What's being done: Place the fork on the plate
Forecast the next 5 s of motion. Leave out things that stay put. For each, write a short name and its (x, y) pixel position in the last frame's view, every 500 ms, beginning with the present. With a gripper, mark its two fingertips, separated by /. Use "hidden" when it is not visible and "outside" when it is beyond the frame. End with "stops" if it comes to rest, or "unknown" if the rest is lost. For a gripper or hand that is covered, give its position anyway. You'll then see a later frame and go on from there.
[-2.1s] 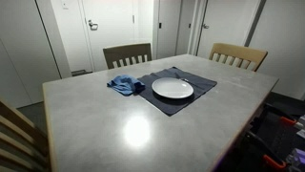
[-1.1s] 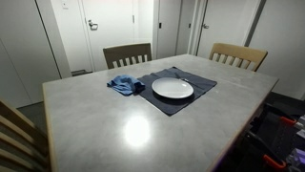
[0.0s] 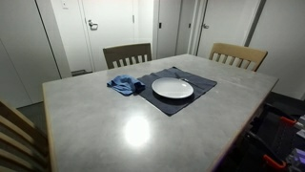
gripper: outside (251, 3)/(236, 4) (248, 4)/(234, 5) (232, 8)/(219, 10) (219, 20)/(208, 21) (207, 29)/(196, 29) (205, 33)/(194, 33) (196, 52)/(185, 54) (194, 56)/(184, 58) (196, 58)/(186, 61) (197, 63)/(189, 64)

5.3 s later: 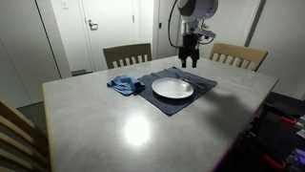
gripper: (194, 68)/(185, 68) (190, 72)/(180, 72) (189, 73)/(179, 74) (193, 75)/(183, 77) (196, 80)/(187, 83) (196, 78)/(188, 83) (196, 78)/(187, 83) (195, 79)/(186, 85) (195, 79)/(187, 84) (195, 80)/(188, 83) (194, 80)/(190, 83)

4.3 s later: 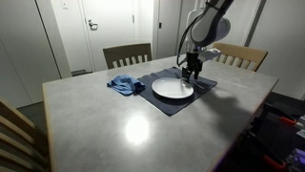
silver fork: (189, 81) (189, 81) (189, 81) (190, 81) (191, 81) (195, 80) (199, 78) (201, 77) (202, 75) (199, 74) (196, 79)
gripper: (195, 79)/(187, 84) (194, 80)/(189, 83) (193, 81)/(190, 83) (192, 82)/(191, 82) (193, 82)/(192, 82) (197, 81)/(196, 81) (200, 79)/(199, 80) (202, 78)/(201, 78) (204, 76)/(203, 77) (200, 74)/(199, 75) (196, 78)/(196, 79)

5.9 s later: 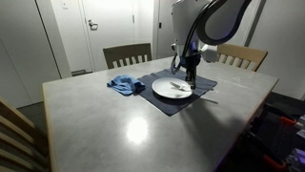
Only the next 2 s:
gripper: (193, 87)/(192, 89) (192, 88)/(192, 89) (191, 86)/(191, 90) (192, 80)/(190, 90) (194, 73)/(190, 84)

